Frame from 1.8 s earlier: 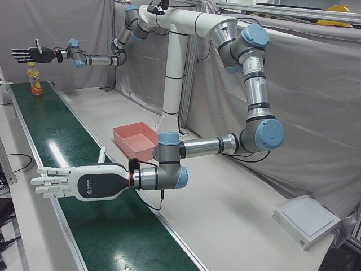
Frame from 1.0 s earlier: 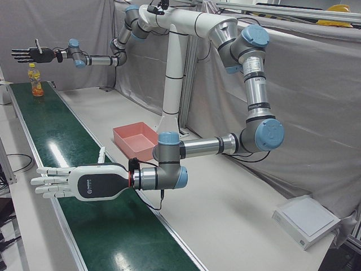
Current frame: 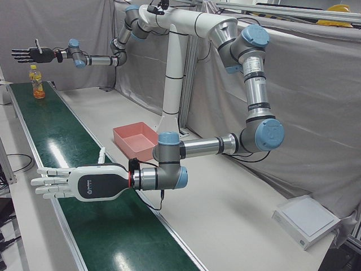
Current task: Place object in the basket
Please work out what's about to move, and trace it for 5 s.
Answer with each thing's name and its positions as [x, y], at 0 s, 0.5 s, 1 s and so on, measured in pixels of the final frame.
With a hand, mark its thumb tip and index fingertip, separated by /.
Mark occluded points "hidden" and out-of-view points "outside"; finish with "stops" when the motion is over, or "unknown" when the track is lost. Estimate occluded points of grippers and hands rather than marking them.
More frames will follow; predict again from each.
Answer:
orange drink bottle with yellow cap: [37, 82] [37, 83] [38, 84] [39, 85] [39, 86] [40, 88] [41, 89] [42, 90] [43, 91] [44, 92] [45, 94]

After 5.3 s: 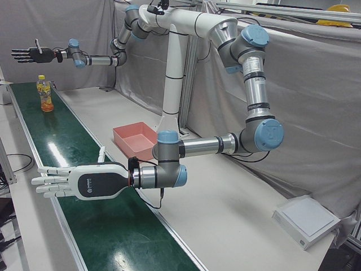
orange drink bottle with yellow cap: [45, 94] [46, 96] [47, 97] [48, 98] [49, 99] [50, 100] [50, 102] [52, 104] [53, 105] [54, 107] [55, 108]
right robot hand: [103, 147]/[38, 169] [103, 144]/[39, 165] [103, 143]/[39, 163] stops

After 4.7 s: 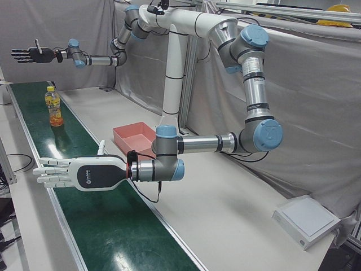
orange drink bottle with yellow cap: [54, 107] [55, 109] [56, 111] [57, 112] [58, 114] [60, 115] [61, 117] [62, 119] [63, 121] [65, 123] [66, 125]
right robot hand: [103, 141]/[39, 161] [104, 140]/[41, 160] [106, 140]/[42, 160] [107, 138]/[44, 158] [107, 133]/[47, 151] [108, 129]/[51, 144] [106, 125]/[52, 140] [104, 122]/[50, 138] [100, 121]/[47, 136] [96, 122]/[41, 134] [95, 121]/[41, 131]

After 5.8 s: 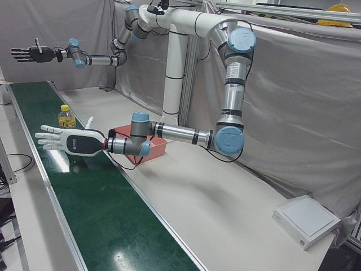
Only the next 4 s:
orange drink bottle with yellow cap: [68, 129] [69, 130] [72, 129] [80, 121] [88, 112] [101, 109] [118, 107] [132, 110] [139, 130]
right robot hand: [92, 117]/[41, 127] [90, 117]/[48, 124] [88, 115]/[56, 119] [92, 108]/[65, 111] [96, 101]/[74, 102] [108, 98]/[88, 99] [124, 97]/[105, 98] [138, 96]/[118, 98] [146, 96]/[116, 98]

